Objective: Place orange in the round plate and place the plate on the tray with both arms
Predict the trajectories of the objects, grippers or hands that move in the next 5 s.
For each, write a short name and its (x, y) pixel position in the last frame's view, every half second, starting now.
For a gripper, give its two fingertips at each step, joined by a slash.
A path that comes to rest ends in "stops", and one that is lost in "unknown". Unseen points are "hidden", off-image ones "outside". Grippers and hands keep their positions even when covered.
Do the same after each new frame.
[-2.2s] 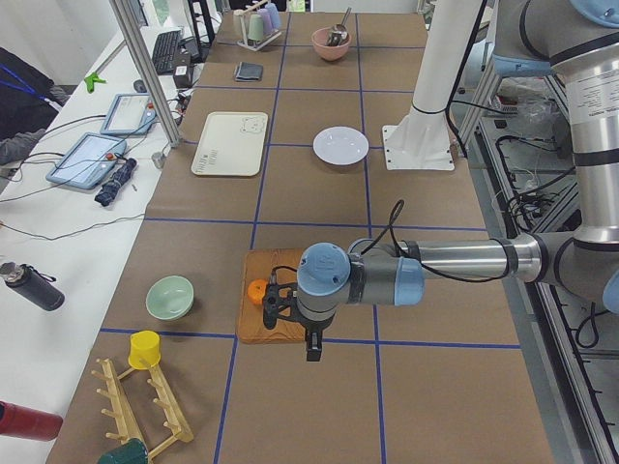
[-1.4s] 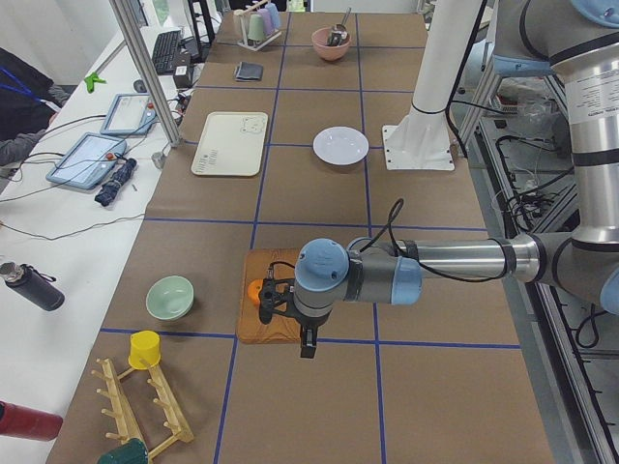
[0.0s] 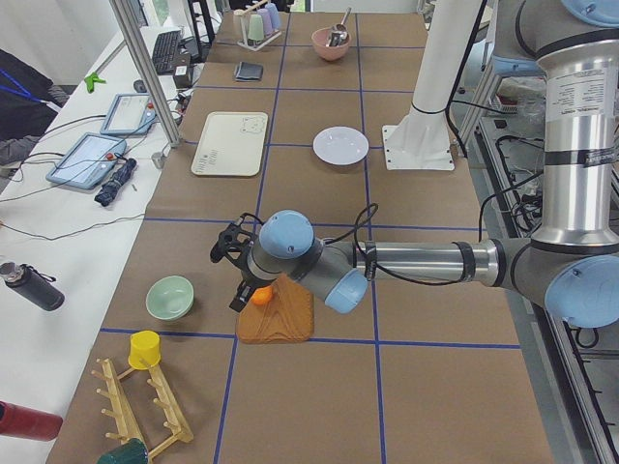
orange: (259, 292) (259, 292) (259, 292) (259, 291) (259, 280) (259, 270) (264, 246) (284, 179) (306, 146) (331, 143) (343, 141)
robot's left gripper: (237, 302)/(256, 272) (250, 297)/(261, 269) (248, 298)/(259, 272) (248, 300)/(260, 275) (253, 304)/(264, 280) (256, 302)/(265, 283) (256, 253)/(263, 235) (279, 183)/(280, 167) (319, 148)/(317, 136) (343, 147)/(341, 137) (345, 150)/(342, 140)
robot's right gripper: (286, 12)/(282, 5) (291, 36)/(290, 29) (295, 44)/(294, 36) (295, 44)/(294, 37) (295, 45)/(294, 37) (294, 45)/(293, 37) (294, 46)/(293, 38) (294, 52)/(295, 46) (294, 59)/(297, 55) stops

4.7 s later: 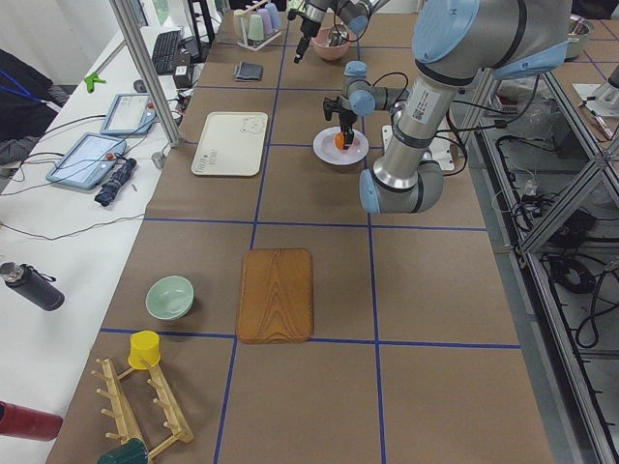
robot's left gripper: (345, 150)/(343, 139) (343, 148)/(341, 135) (328, 142)/(327, 127) (287, 169)/(292, 153) (257, 225)/(266, 204) (251, 305)/(262, 275) (274, 348)/(281, 311) stops
robot's right gripper: (295, 62)/(298, 58) (294, 63)/(298, 59) (296, 67)/(301, 65) (311, 80)/(317, 80) (329, 92)/(337, 95) (342, 104)/(351, 108) (348, 113)/(357, 117) (349, 122)/(358, 126) (344, 125)/(353, 128) (341, 129)/(348, 130) (340, 133)/(344, 134)

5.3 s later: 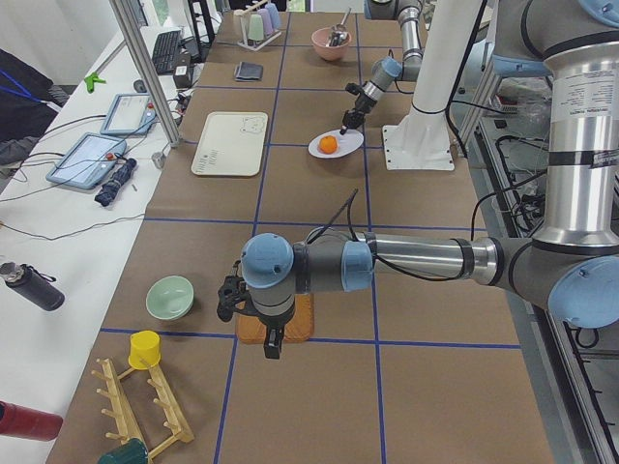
orange: (328, 145) (324, 147) (303, 144) (279, 139) (254, 135) (240, 136) (225, 136) stops
white round plate: (336, 144) (332, 144) (311, 141) (286, 137) (262, 133) (247, 134) (232, 136) stops
robot's left gripper: (276, 350)/(283, 312) (276, 349)/(282, 311) (275, 348)/(282, 310) (274, 347)/(281, 309) (273, 346)/(280, 309) (272, 345)/(279, 307) (271, 345)/(278, 307) (273, 346)/(280, 308) (276, 344)/(281, 306) (287, 334)/(289, 297) (286, 332)/(288, 295)
robot's right gripper: (340, 133)/(343, 134) (334, 125)/(336, 125) (325, 115)/(326, 115) (307, 105)/(307, 105) (270, 114)/(271, 114) (240, 114)/(241, 115) (238, 117)/(240, 119) (248, 120)/(260, 123) (254, 107)/(263, 101) (259, 62)/(262, 51) (270, 19)/(269, 9)

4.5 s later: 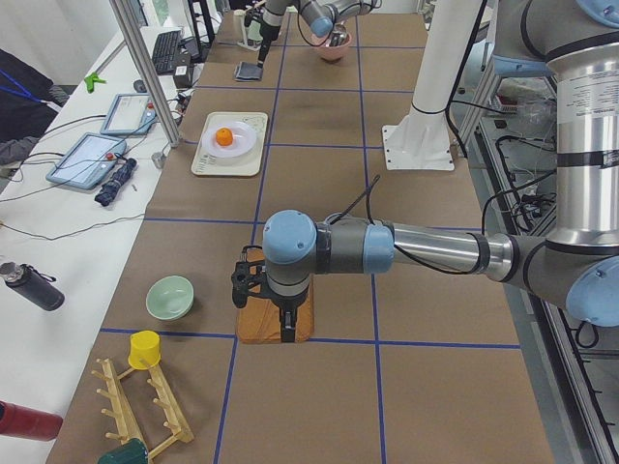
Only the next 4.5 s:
robot's left gripper: (287, 335)/(288, 297) (286, 332)/(288, 295) (287, 332)/(289, 295) (288, 333)/(290, 296) (298, 343)/(298, 306) (302, 350)/(302, 313) (303, 351)/(302, 313) stops
robot's right gripper: (259, 66)/(263, 55) (269, 22)/(267, 12) (292, 2)/outside (304, 2)/outside (306, 4)/outside stops

